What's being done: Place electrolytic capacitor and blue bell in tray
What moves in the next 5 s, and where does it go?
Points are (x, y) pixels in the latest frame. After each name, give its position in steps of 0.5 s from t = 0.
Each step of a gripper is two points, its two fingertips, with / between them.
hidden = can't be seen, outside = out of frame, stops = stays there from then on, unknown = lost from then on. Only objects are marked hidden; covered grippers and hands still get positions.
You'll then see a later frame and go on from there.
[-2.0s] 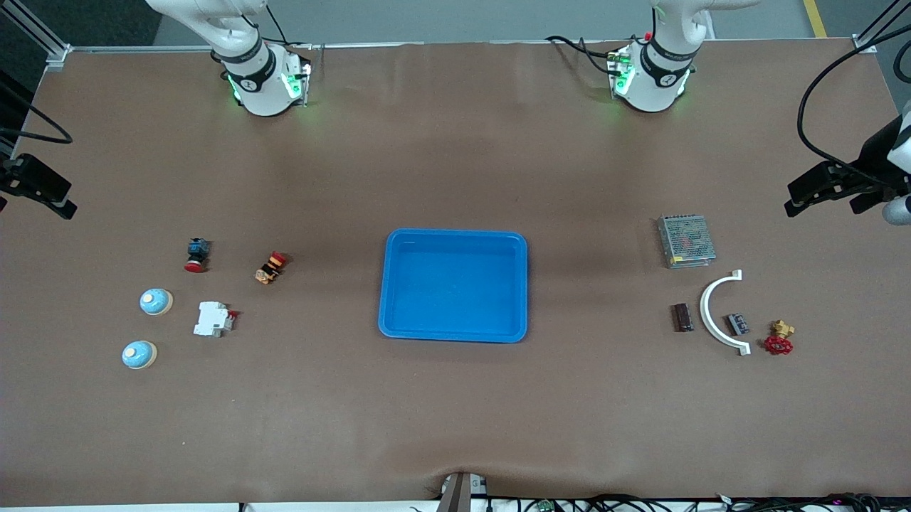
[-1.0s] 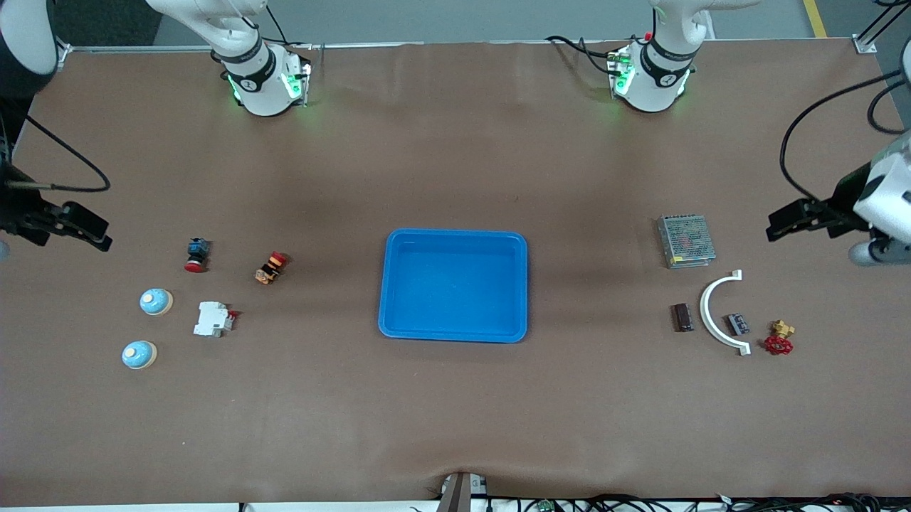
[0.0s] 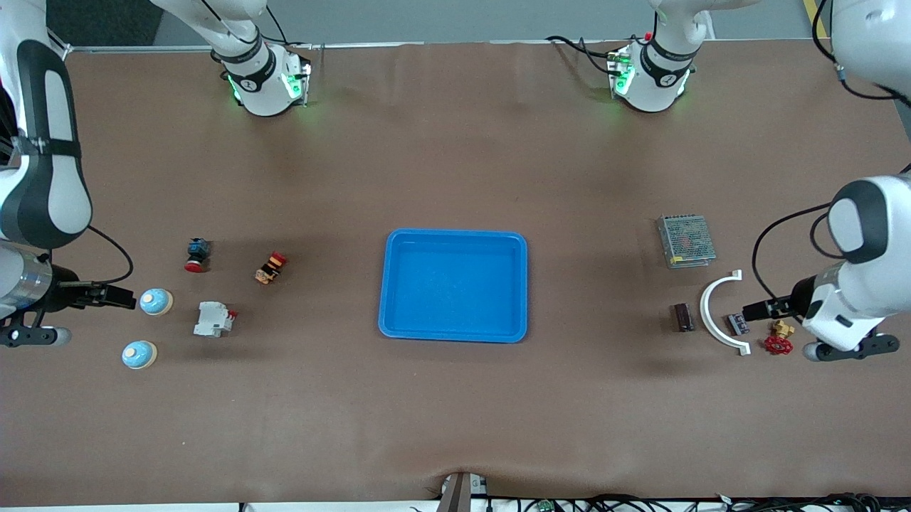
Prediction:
blue bell: (155, 302) (155, 302) (155, 302) (155, 302) (155, 302) (154, 301) (150, 301) (160, 306) (211, 307) (289, 294) (359, 277)
robot's left gripper: (748, 315)/(792, 308) (740, 328)/(780, 320) (734, 333)/(772, 325) (728, 335)/(766, 327) (729, 334)/(766, 325) (729, 334)/(765, 325) (730, 332)/(765, 322) (732, 330)/(767, 320) (733, 330)/(757, 322) (737, 331)/(749, 326) (741, 336)/(754, 331)
robot's right gripper: (86, 303)/(132, 304) (99, 314)/(142, 310) (112, 305)/(151, 301) (130, 308)/(167, 304) (137, 309)/(174, 306) (144, 310)/(170, 307) (133, 310)/(159, 307) (144, 315)/(172, 314) (197, 315)/(224, 320) (275, 298)/(300, 309) (344, 277)/(367, 292)

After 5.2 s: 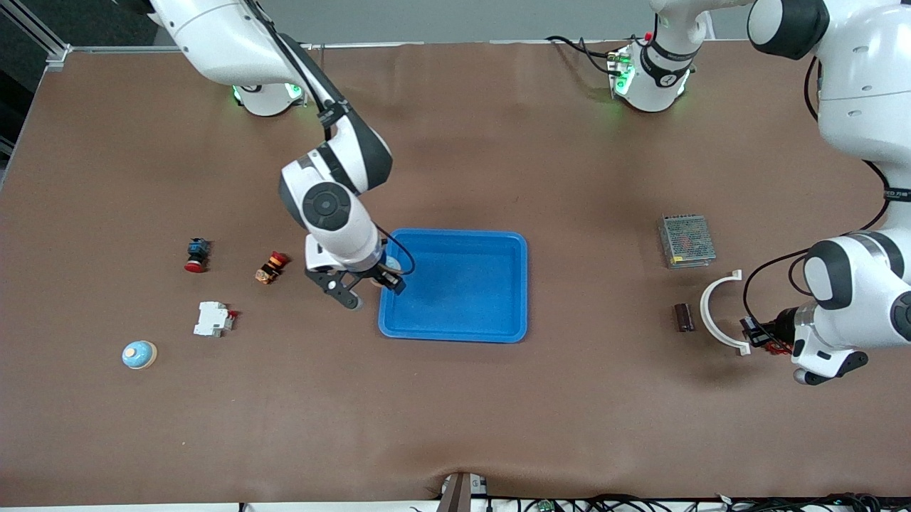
blue bell: (387, 270) (416, 263) (424, 258) stops
gray-striped electrolytic capacitor: (749, 327) (710, 331) (639, 327) (575, 313) (521, 294) (498, 282) (496, 271) (499, 264) stops
robot's left gripper: (747, 335)/(759, 329) (714, 336)/(725, 328) (637, 331)/(648, 320) (573, 313)/(581, 300) (527, 294)/(534, 281) (501, 285)/(508, 273) (499, 277)/(506, 265) (500, 270)/(506, 259) (500, 269)/(509, 254) (500, 280)/(520, 249) (589, 288)/(622, 258)
robot's right gripper: (369, 270)/(390, 286) (404, 261)/(424, 277) (413, 253)/(432, 268) (409, 251)/(428, 265) (409, 251)/(427, 266) (406, 253)/(426, 269) (404, 252)/(431, 272) (403, 249)/(432, 270) (343, 265)/(379, 281) (233, 294)/(276, 302) (143, 312)/(187, 316)

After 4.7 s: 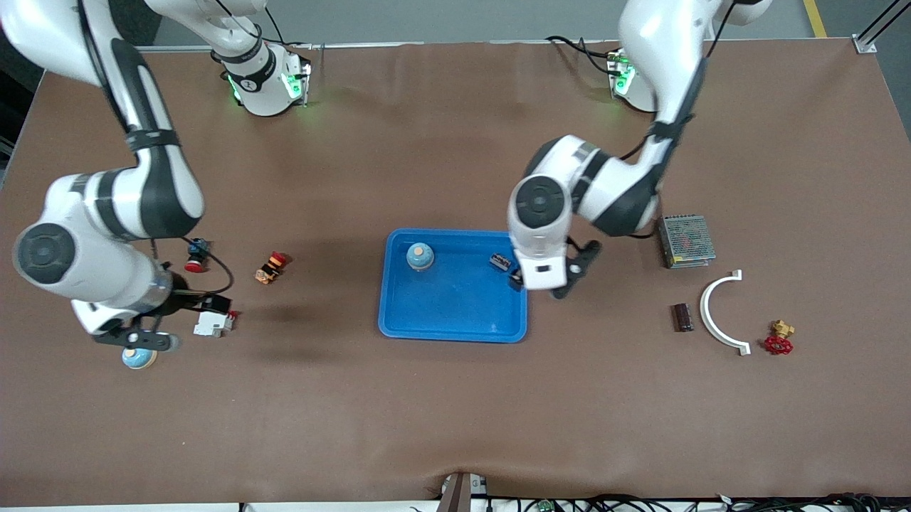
robot's left gripper: (522, 280)/(547, 248) (633, 298)/(671, 273) (690, 308)/(733, 296) (666, 318)/(705, 310) (670, 318)/(708, 310) (668, 320)/(706, 312) (666, 320)/(703, 313) (666, 319)/(702, 312) (664, 318)/(700, 311) (671, 318)/(689, 314) (674, 320)/(687, 317)
robot's right gripper: (184, 304)/(228, 309) (123, 321)/(166, 325) (116, 336)/(156, 340) (118, 347)/(157, 350) (119, 357)/(158, 357) (111, 360)/(150, 359) (94, 362)/(135, 360) (101, 362)/(141, 360) (106, 363)/(145, 361) stops

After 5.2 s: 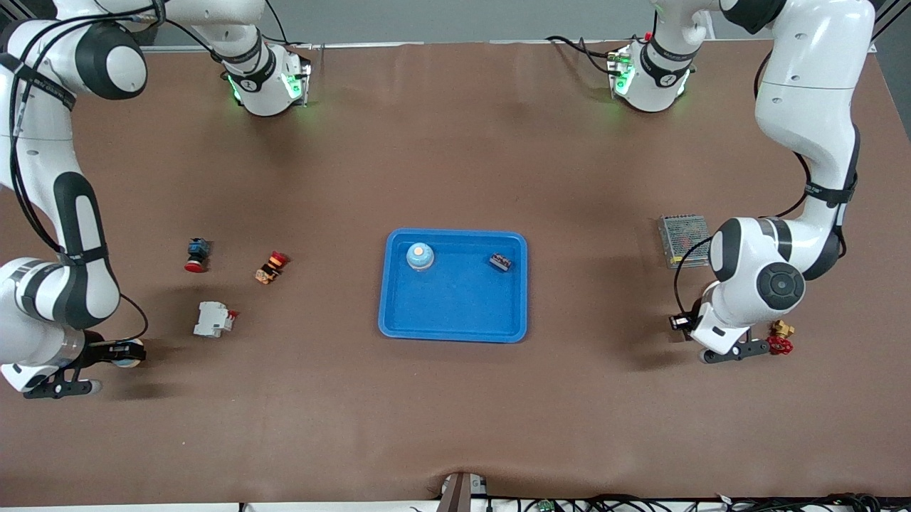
blue bell: (125, 354) (158, 344) (229, 338) (323, 324) (382, 314) (409, 304) (414, 297) (417, 293) stops
dark brown electrolytic capacitor: (680, 324) (681, 337) (635, 343) (580, 339) (539, 330) (514, 324) (500, 317) (493, 309) (500, 304) stops
robot's left gripper: (678, 326)/(691, 323) (676, 340)/(689, 335) (625, 346)/(635, 337) (575, 344)/(584, 334) (532, 334)/(540, 323) (513, 334)/(520, 323) (496, 327)/(503, 316) (490, 317)/(495, 306) (498, 309)/(503, 298) (495, 314)/(505, 293) (494, 320)/(512, 286)
robot's right gripper: (115, 358)/(141, 356) (145, 350)/(173, 352) (219, 340)/(245, 349) (310, 324)/(333, 340) (372, 312)/(392, 330) (398, 299)/(417, 316) (401, 292)/(420, 308) (404, 288)/(423, 304) (406, 287)/(425, 302) stops

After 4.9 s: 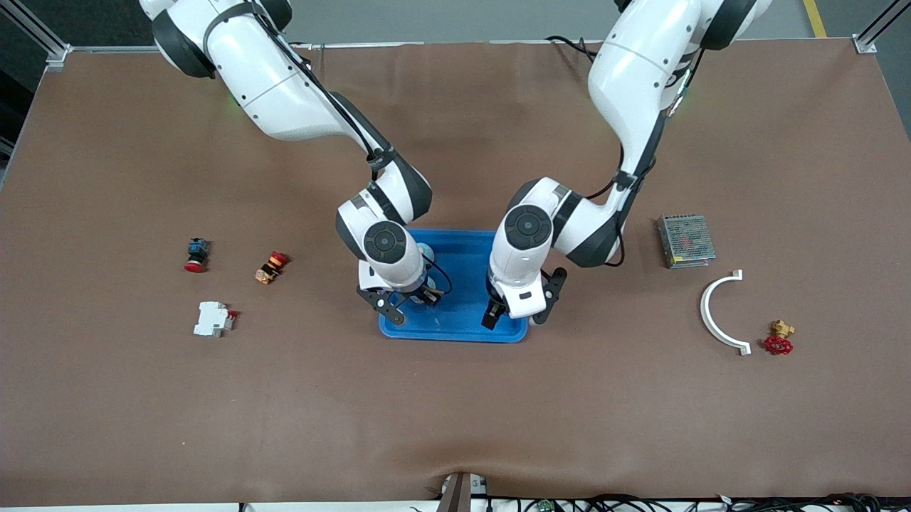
robot's left gripper: (492, 321)/(508, 288) (516, 318)/(537, 282) (596, 314)/(624, 279) (718, 290)/(760, 269) (773, 279)/(823, 275) (752, 277)/(804, 273) (755, 257)/(811, 257) stops
robot's right gripper: (410, 284)/(429, 299) (409, 283)/(432, 301) (407, 281)/(434, 303) (401, 275)/(430, 298) (370, 287)/(403, 307) (251, 328)/(291, 340) (172, 328)/(216, 335) (82, 294)/(134, 298) (40, 253)/(99, 256) (21, 206)/(83, 209) (12, 208)/(76, 210)

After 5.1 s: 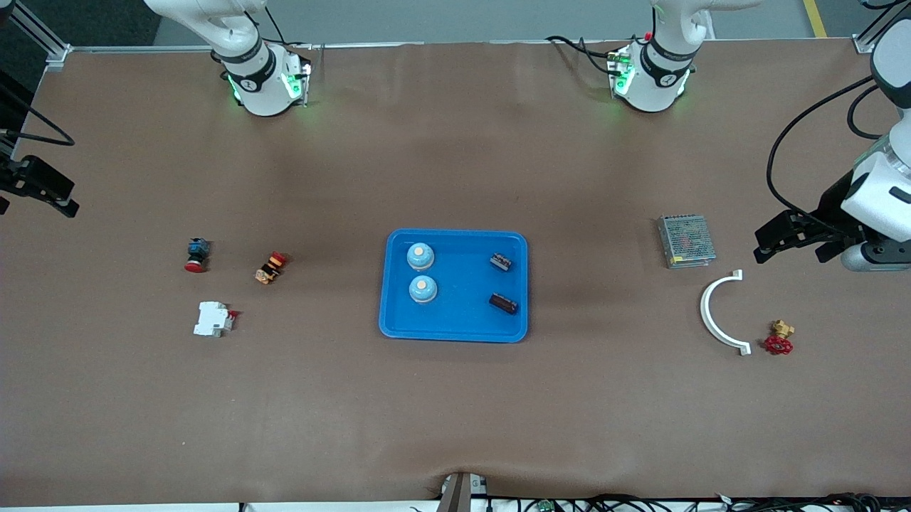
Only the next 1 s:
robot's right gripper: (9, 210)/(74, 213) outside/(49, 215) outside/(50, 215)

